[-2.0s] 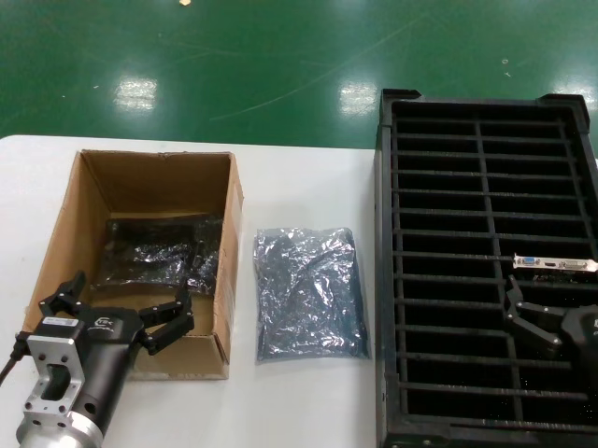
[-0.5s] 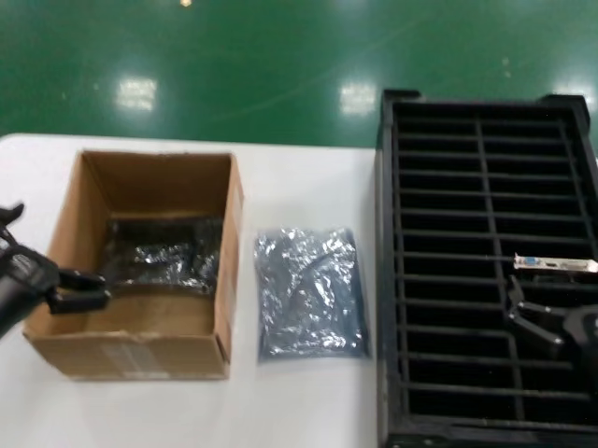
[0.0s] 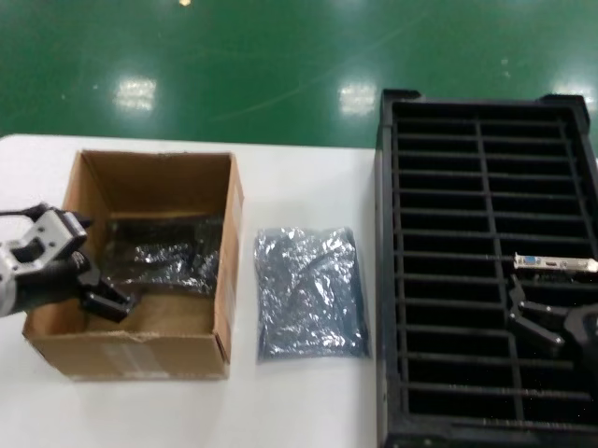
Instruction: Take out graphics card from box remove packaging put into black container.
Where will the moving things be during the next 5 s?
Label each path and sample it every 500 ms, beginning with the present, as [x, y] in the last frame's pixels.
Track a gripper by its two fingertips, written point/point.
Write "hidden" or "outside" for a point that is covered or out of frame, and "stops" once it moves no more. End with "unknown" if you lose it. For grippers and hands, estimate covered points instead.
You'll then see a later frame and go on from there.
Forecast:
translucent anti-static bag: [161, 254] [161, 254] [161, 254] [161, 253] [164, 247] [166, 243] [165, 244] [164, 245] [165, 241] [159, 239] [155, 219]
graphics card with silver bracket: [154, 252] [154, 252] [154, 252] [155, 251] [156, 245] [158, 242] [157, 242] [156, 243] [155, 240] [149, 238] [147, 218]
robot's left gripper: [89, 223]/[141, 289] [122, 235]/[154, 304] [143, 246]/[162, 319] [135, 218]/[158, 290] [123, 206]/[150, 275] [122, 196]/[149, 252] [130, 230]/[145, 265] [132, 253]/[137, 265] [136, 237]/[138, 241] [109, 213]/[112, 216] [109, 195]/[113, 198]

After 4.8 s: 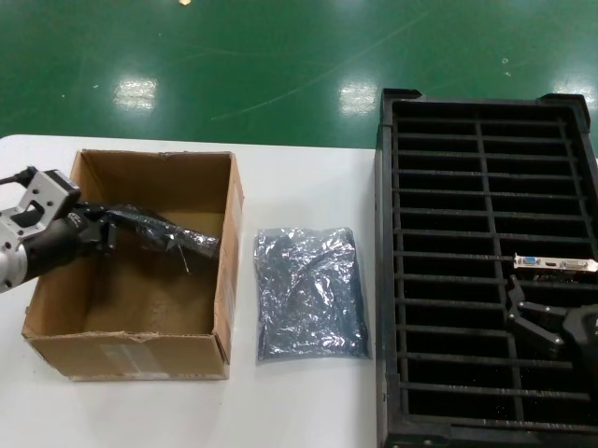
translucent anti-static bag: [159, 232] [150, 199] [141, 178] [136, 176] [130, 171] [137, 169] [158, 173] [169, 175] [166, 175] [173, 184] [167, 182]
graphics card with silver bracket: [149, 231] [143, 198] [135, 177] [129, 175] [124, 169] [130, 166] [152, 171] [167, 176] [173, 184] [184, 197] [180, 193]
graphics card with silver bracket: [555, 267] [555, 267] [555, 267] [550, 266] [543, 264] stops
robot's left gripper: [116, 205]/[120, 208] [94, 169]/[98, 172] [71, 144]/[76, 147] [61, 138]/[66, 140] [59, 135]/[65, 137] [66, 131]/[71, 134] [101, 135]/[106, 138] [123, 138]/[128, 140] [118, 127]/[123, 129] [143, 144]/[147, 146] [132, 146]/[137, 149]
robot's right gripper: [516, 279]/outside [516, 279]/outside [417, 215]/[512, 186] [223, 209]/[300, 162] [184, 205]/[248, 164] [181, 199]/[220, 173] [183, 193]/[195, 184] [187, 193]/[192, 189] [177, 198]/[186, 191] [177, 202]/[190, 191] [184, 195]/[193, 188]

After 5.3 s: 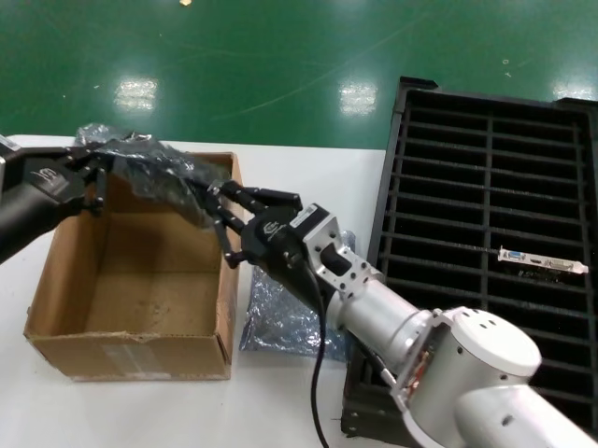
translucent anti-static bag: [154, 172] [158, 117] [161, 61] [167, 50] [173, 67] [180, 85] [193, 100] [206, 112] [214, 118] [218, 124] [219, 131]
robot's left gripper: [107, 142]/[112, 145] [77, 123]/[82, 125] [106, 89]/[112, 90] [160, 98]/[165, 97] [165, 119]/[169, 118] [169, 138]/[172, 137] [188, 154]/[191, 153] [196, 164]/[199, 163] [205, 170]/[208, 169] [208, 175]/[212, 174] [208, 181]/[212, 180]
robot's right gripper: [200, 189]/[208, 182] [251, 172]/[260, 164] [334, 67]/[345, 55] outside [521, 68]/[530, 56] [532, 118]/[533, 105] [559, 107]/[560, 94] [565, 167]/[565, 155] [549, 186]/[549, 174] [538, 207]/[538, 195] [542, 219]/[542, 207]

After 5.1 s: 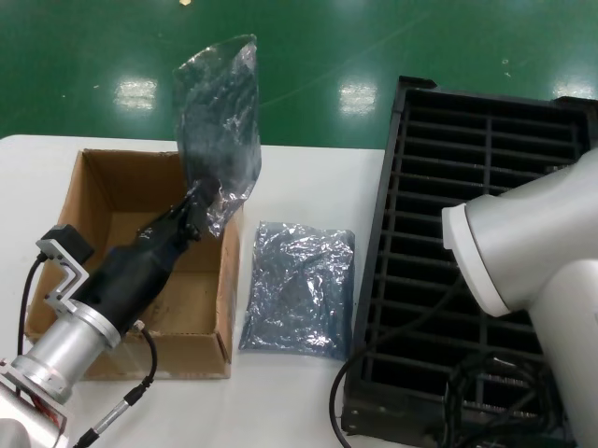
translucent anti-static bag: [219, 133] [212, 133] [199, 133] [189, 135] [189, 137] [191, 141] [191, 143] [191, 145] stops
robot's left gripper: [207, 182]/[210, 182] [204, 183]/[207, 182] [197, 183]/[201, 183] [193, 186]/[197, 185] [193, 187]/[196, 186] [197, 189]/[200, 189] [198, 193]/[201, 193] [198, 195]/[201, 195] [191, 197]/[195, 196] stops
robot's right gripper: [543, 218]/[543, 206] [536, 197]/[536, 186] [540, 207]/[539, 196] [544, 206]/[543, 195] [545, 203]/[544, 192] [547, 205]/[548, 193] [543, 209]/[545, 198] [546, 217]/[547, 206] [555, 212]/[554, 201] [560, 210]/[558, 185] [570, 226]/[561, 169]

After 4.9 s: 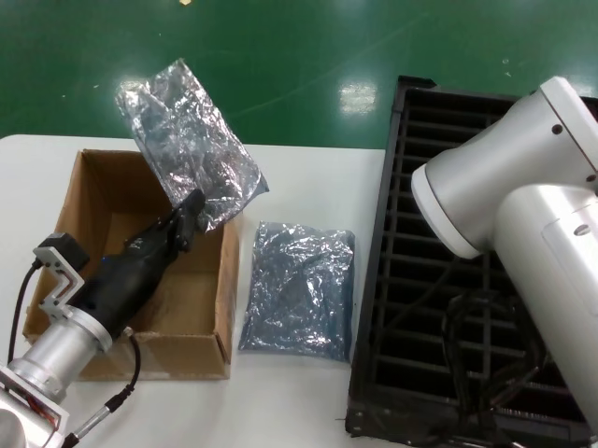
translucent anti-static bag: [190, 147] [182, 153] [174, 160] [171, 161] [196, 141] [247, 87] [285, 67] [306, 121] [315, 182] [309, 200] [304, 218]
robot's left gripper: [191, 196]/[195, 196] [187, 200]/[190, 200] [184, 203]/[188, 203] [180, 205]/[183, 204] [194, 193]/[198, 193] [246, 138]/[250, 139] [271, 96]/[276, 96] [309, 181]/[313, 180] [305, 215]/[309, 214] [288, 227]/[291, 226] [292, 252]/[296, 250]
robot's right gripper: [568, 221]/[560, 173] [577, 242]/[567, 172] [528, 194]/[530, 129] [495, 149]/[500, 112] [498, 126]/[500, 115] [459, 92]/[462, 87] [424, 75]/[439, 54] [319, 87]/[349, 35] [297, 106]/[362, 22] [270, 119]/[338, 25] [234, 158]/[290, 61]

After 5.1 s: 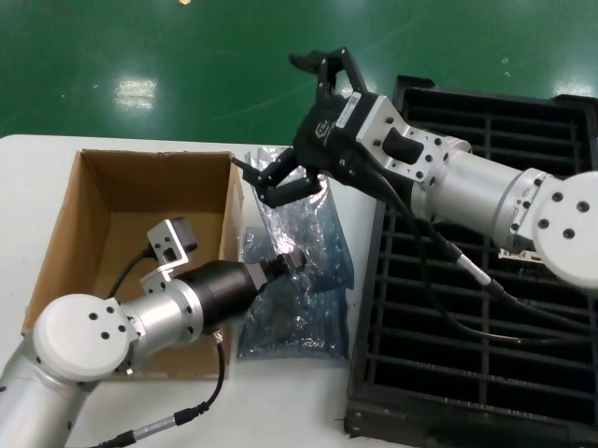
translucent anti-static bag: [303, 222] [303, 229] [302, 229] [306, 250] [310, 244] [314, 238] stops
robot's left gripper: [295, 255]/[299, 253] [297, 262]/[300, 260] [295, 264]/[298, 262] [303, 277]/[307, 274] [288, 272]/[310, 259] [273, 241]/[323, 224] [258, 215]/[329, 208] [241, 203]/[321, 204] [212, 211]/[295, 216] [177, 225]/[264, 231] [142, 242]/[233, 249]
robot's right gripper: [236, 166]/[291, 68] [250, 174]/[300, 86] [250, 177]/[296, 92] [233, 216]/[254, 153] [278, 250]/[284, 216] [305, 135]/[339, 80] [373, 78]/[449, 12] [389, 102]/[482, 36] [411, 139]/[507, 87] [439, 178]/[538, 140] [469, 216]/[570, 190]

